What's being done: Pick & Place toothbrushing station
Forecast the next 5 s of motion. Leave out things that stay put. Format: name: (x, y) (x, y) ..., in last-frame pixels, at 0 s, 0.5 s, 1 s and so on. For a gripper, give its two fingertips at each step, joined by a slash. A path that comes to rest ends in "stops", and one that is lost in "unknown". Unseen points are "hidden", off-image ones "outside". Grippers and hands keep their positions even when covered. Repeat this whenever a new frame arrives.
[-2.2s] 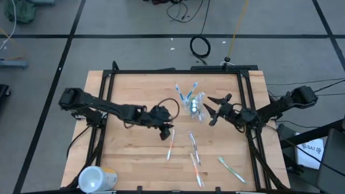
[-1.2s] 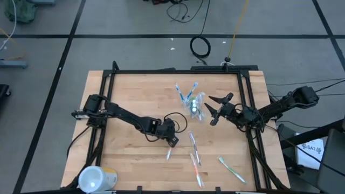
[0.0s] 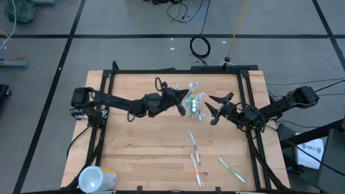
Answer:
robot's left gripper: (189, 90)/(189, 90) (190, 86)/(190, 86) (189, 94)/(190, 94) (188, 93)/(190, 95) (185, 96)/(189, 101) (190, 134)/(189, 141) (190, 133)/(190, 139) (188, 127)/(190, 132) (188, 129)/(190, 134) (188, 131)/(189, 133) (190, 132)/(190, 132)

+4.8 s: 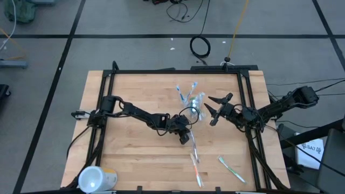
wrapped purple toothbrush: (195, 145) (191, 138) (187, 130) (184, 125) (184, 123) (184, 121) (186, 120) (197, 115) (198, 111) (198, 107) (197, 105)
robot's left gripper: (189, 132)/(189, 132) (191, 130)/(191, 130) (185, 123)/(186, 123) (184, 121)/(184, 121) (184, 119)/(184, 119) (184, 118)/(184, 118) stops
robot's right gripper: (205, 103)/(208, 97) (205, 103)/(208, 97) (197, 115)/(198, 108) (187, 123)/(187, 117) (183, 123)/(183, 117) (183, 120)/(183, 118) (184, 118)/(184, 118) (198, 114)/(198, 114) (202, 107)/(203, 106) (198, 104)/(198, 103) (198, 108)/(199, 107)

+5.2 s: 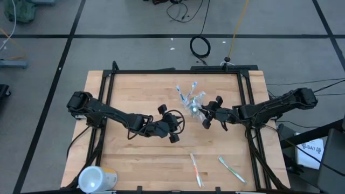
robot's left gripper: (181, 117)/(183, 120) (182, 119)/(183, 122) (183, 119)/(184, 123) (164, 106)/(165, 109) (167, 121)/(166, 124) (181, 138)/(179, 141) (193, 159)/(190, 161) (195, 154)/(193, 156) (194, 153)/(192, 156) (193, 151)/(188, 156) (192, 149)/(189, 153)
robot's right gripper: (199, 109)/(200, 107) (201, 108)/(202, 105) (203, 107)/(205, 103) (210, 113)/(211, 109) (209, 116)/(210, 112) stops

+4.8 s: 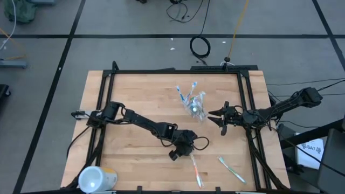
wrapped white and orange toothbrush: (197, 170) (197, 168) (192, 154) (176, 124) (180, 99) (183, 96) (186, 96) stops
robot's left gripper: (194, 149)/(189, 154) (191, 151)/(190, 152) (190, 142)/(190, 142) (180, 112)/(180, 112) (182, 84)/(182, 84) (185, 77)/(185, 77) (185, 82)/(185, 82) (188, 92)/(188, 92) (183, 91)/(183, 97) (168, 95)/(169, 102) (167, 100)/(169, 106)
robot's right gripper: (208, 117)/(209, 113) (208, 117)/(209, 113) (208, 117)/(209, 113) (208, 117)/(209, 113) (208, 116)/(209, 112) (208, 116)/(209, 112) (208, 117)/(209, 113) (208, 117)/(209, 112) (209, 113)/(210, 109) (205, 125)/(204, 119) (215, 158)/(217, 153)

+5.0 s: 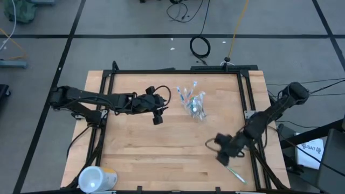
wrapped green toothbrush: (232, 170) (232, 170) (231, 170) (228, 169) (222, 165) (202, 114) (199, 107) (199, 109) stops
robot's left gripper: (167, 100)/(169, 106) (168, 100)/(170, 106) (168, 99)/(170, 105) (168, 99)/(170, 105) (168, 101)/(170, 108) (164, 104)/(165, 111) (164, 104)/(165, 111) (164, 104)/(166, 111) (162, 105)/(164, 112) (141, 105)/(141, 112) (132, 108)/(132, 115)
robot's right gripper: (215, 158)/(217, 153) (228, 167)/(231, 162) (226, 169)/(229, 165) (225, 168)/(226, 165) (217, 163)/(217, 163) (202, 114)/(202, 114) (200, 106)/(200, 106) (203, 110)/(203, 110) (201, 116)/(202, 115) (210, 118)/(210, 114) (221, 124)/(220, 121)

